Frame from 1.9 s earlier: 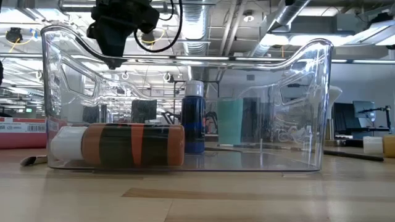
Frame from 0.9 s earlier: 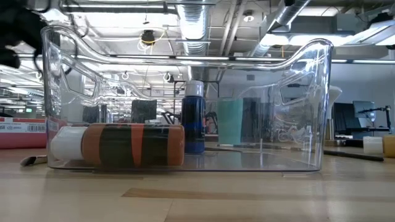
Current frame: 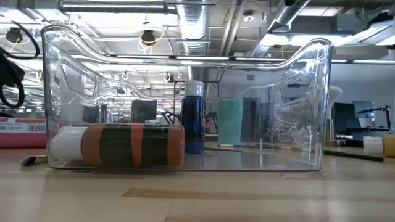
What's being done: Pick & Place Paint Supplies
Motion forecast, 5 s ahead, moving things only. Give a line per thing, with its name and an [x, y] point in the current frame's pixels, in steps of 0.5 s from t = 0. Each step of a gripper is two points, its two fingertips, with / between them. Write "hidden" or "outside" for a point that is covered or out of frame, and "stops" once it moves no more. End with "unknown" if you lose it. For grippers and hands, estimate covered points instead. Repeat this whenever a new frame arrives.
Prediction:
blue paint bottle with black tape: hidden hidden [7, 141] [7, 140] [6, 140] [6, 140] [6, 140] [9, 139] [13, 137] [15, 133] [15, 115]
robot's left gripper: outside outside [44, 152]/[41, 151] [41, 147]/[32, 138] outside outside outside outside outside outside outside
robot's right gripper: outside outside outside outside outside outside outside outside outside outside outside/[215, 1]

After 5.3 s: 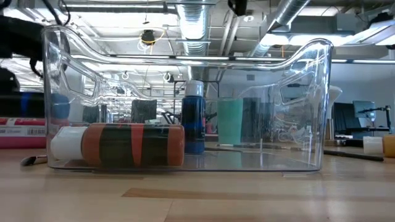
blue paint bottle with black tape: [15, 105] [40, 58] [64, 19] [82, 13] [101, 6] [108, 6] [110, 7] hidden hidden hidden hidden
robot's left gripper: outside outside [31, 29]/[29, 25] [64, 25]/[63, 20] [69, 15]/[68, 10] [78, 15]/[77, 11] [77, 16]/[76, 12] outside outside outside outside
robot's right gripper: outside outside/[184, 6] outside/[148, 4] outside/[129, 20] outside/[128, 24] [123, 11]/[130, 37] [127, 21]/[131, 33] [126, 2]/[130, 16] outside outside outside

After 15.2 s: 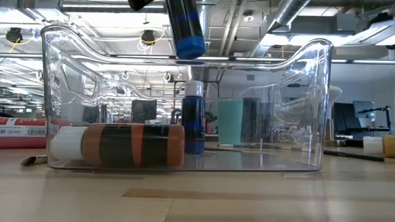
blue paint bottle with black tape: [184, 18] [204, 52] [201, 76] [195, 83] [190, 84] [189, 91] [189, 102] [189, 104] [188, 104] [187, 107] [186, 109]
robot's left gripper: outside [204, 28]/[205, 24] [203, 50]/[204, 48] [194, 61]/[195, 59] [189, 58]/[191, 55] [189, 67]/[191, 65] [191, 77]/[192, 76] [188, 80]/[190, 78] [188, 80]/[189, 79] [187, 83]/[189, 81] [187, 84]/[189, 83]

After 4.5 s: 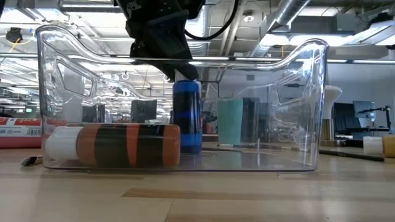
blue paint bottle with black tape: [187, 107] [186, 109] [186, 113] stops
robot's left gripper: [187, 83]/[189, 81] [187, 84]/[189, 83] [186, 85]/[189, 83] [185, 93]/[187, 91] [182, 94]/[185, 91] [181, 95]/[184, 92] [176, 96]/[184, 89] [177, 57]/[183, 45] [200, 26]/[209, 12] [222, 11]/outside [229, 7]/outside

